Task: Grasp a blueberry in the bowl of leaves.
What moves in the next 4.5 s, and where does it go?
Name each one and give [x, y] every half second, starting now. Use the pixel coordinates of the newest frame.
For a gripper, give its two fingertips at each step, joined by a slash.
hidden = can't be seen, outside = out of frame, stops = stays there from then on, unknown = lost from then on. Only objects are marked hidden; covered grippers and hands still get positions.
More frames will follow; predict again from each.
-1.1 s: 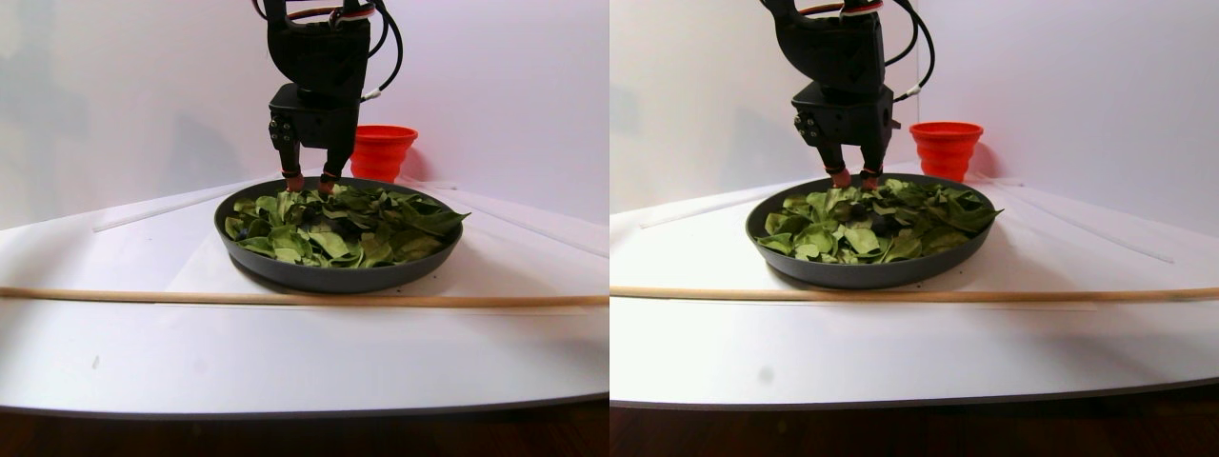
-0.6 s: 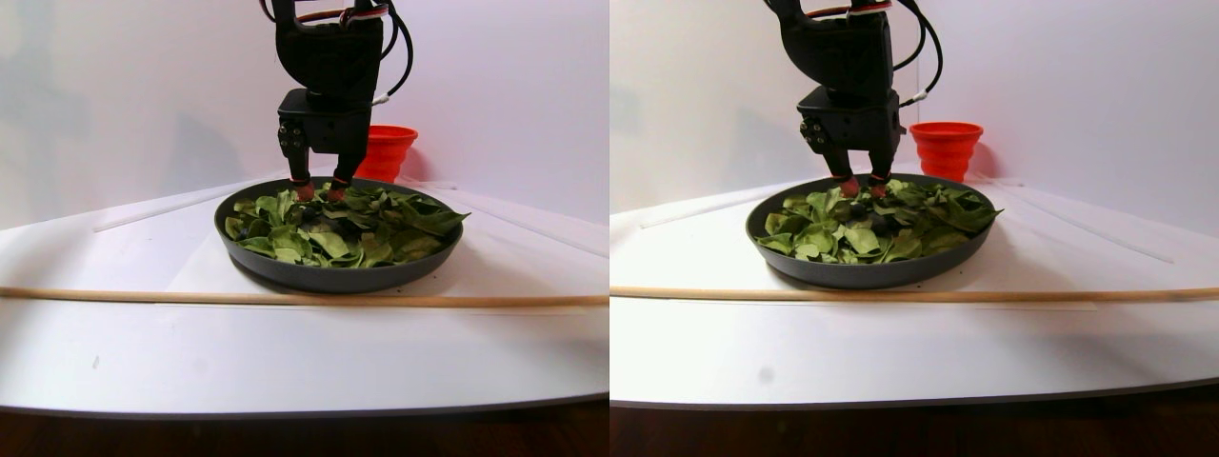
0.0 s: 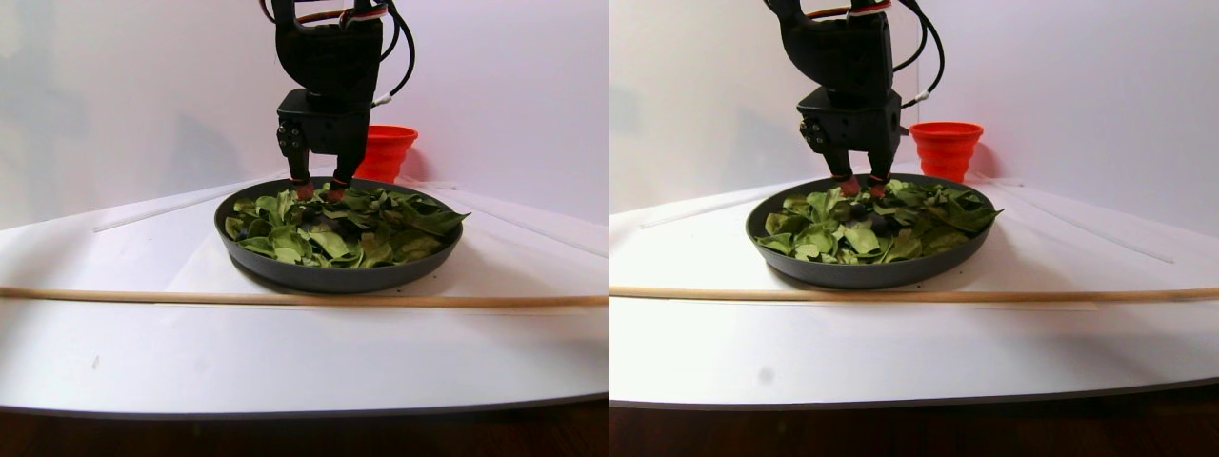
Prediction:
black robot gripper: [305, 200]/[335, 198] [299, 202]/[329, 200] [297, 206]/[327, 206] [293, 212]/[322, 211] [290, 217]/[318, 216] [289, 219]/[316, 219] [291, 219]/[314, 219] [293, 219]/[312, 219] [297, 219]/[316, 219] [312, 217]/[331, 217]

